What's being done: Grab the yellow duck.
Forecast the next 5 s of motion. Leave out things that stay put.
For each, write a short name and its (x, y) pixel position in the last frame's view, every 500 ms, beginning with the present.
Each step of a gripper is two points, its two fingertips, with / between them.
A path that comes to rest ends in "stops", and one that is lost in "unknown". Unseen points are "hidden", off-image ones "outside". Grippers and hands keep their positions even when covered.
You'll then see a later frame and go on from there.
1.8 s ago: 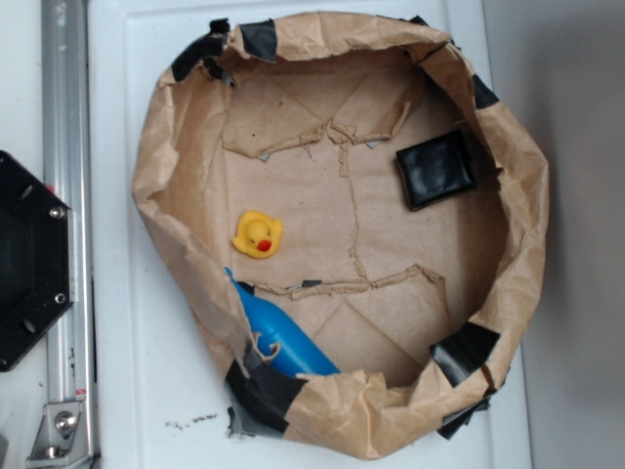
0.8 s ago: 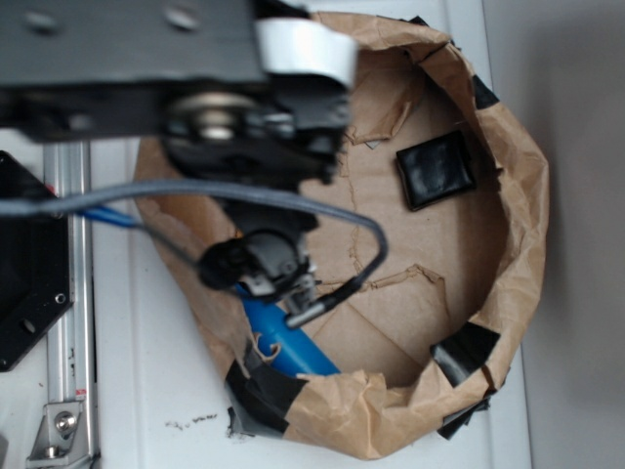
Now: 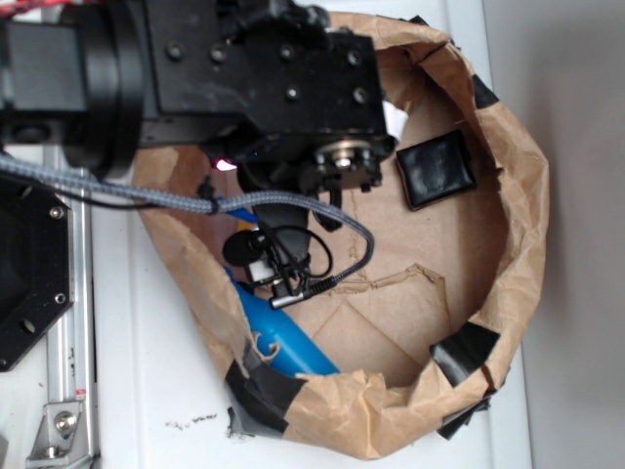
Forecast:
yellow rubber duck: (258, 234) (258, 234) (258, 234) (258, 236) (248, 244) (237, 253) (235, 253) (233, 251) (233, 253) (231, 258) (223, 262)
black robot gripper: (279, 281)/(269, 127) (284, 277)/(266, 125) (286, 258)/(256, 130) (276, 254)/(246, 139) (284, 268)/(258, 159) (298, 283)/(275, 181) (293, 291)/(271, 189) (285, 293)/(263, 189) (286, 294)/(263, 183) (287, 299)/(263, 183) (279, 304)/(253, 186)

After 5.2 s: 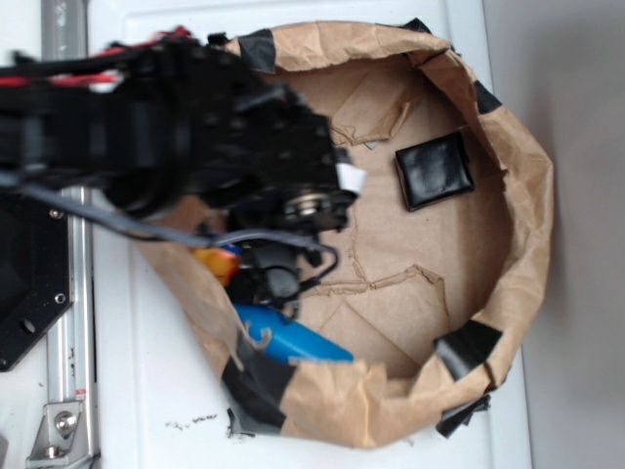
yellow rubber duck: (217, 262) (209, 254) (215, 259) (218, 264) hidden hidden hidden hidden hidden (258, 190) (256, 188)
blue plastic bottle: (285, 340) (285, 340) (272, 345) (261, 352) hidden hidden (291, 354) (304, 350) stops
black robot gripper: (271, 305)/(244, 186) (252, 297)/(216, 186) (251, 308)/(213, 199) (248, 316)/(215, 210) (240, 311)/(212, 209) (237, 305)/(211, 199) (237, 298)/(213, 186) (253, 266)/(223, 153) (270, 258)/(236, 147) (283, 256)/(249, 149) (277, 258)/(246, 151)

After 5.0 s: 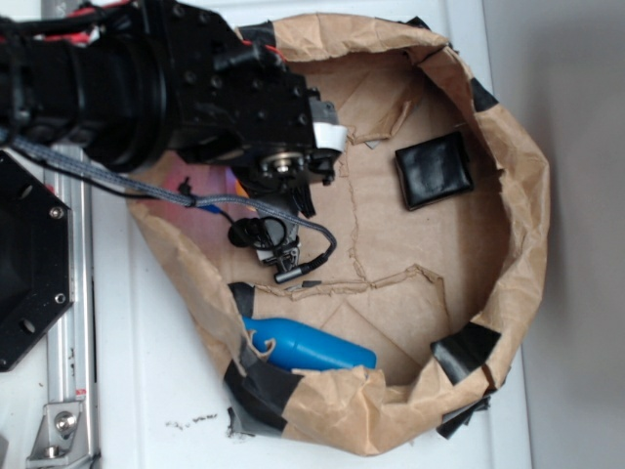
yellow rubber duck: (256, 188) (250, 191) hidden hidden hidden hidden hidden (268, 179) stops
black robot gripper: (277, 258)/(246, 151) (268, 261)/(239, 158) (252, 265)/(229, 161) (251, 267)/(228, 160) (254, 268)/(231, 158) (265, 256)/(239, 150) (278, 246)/(249, 142) (286, 237)/(257, 135) (293, 238)/(264, 137) (293, 238)/(266, 139) (291, 234)/(269, 147)

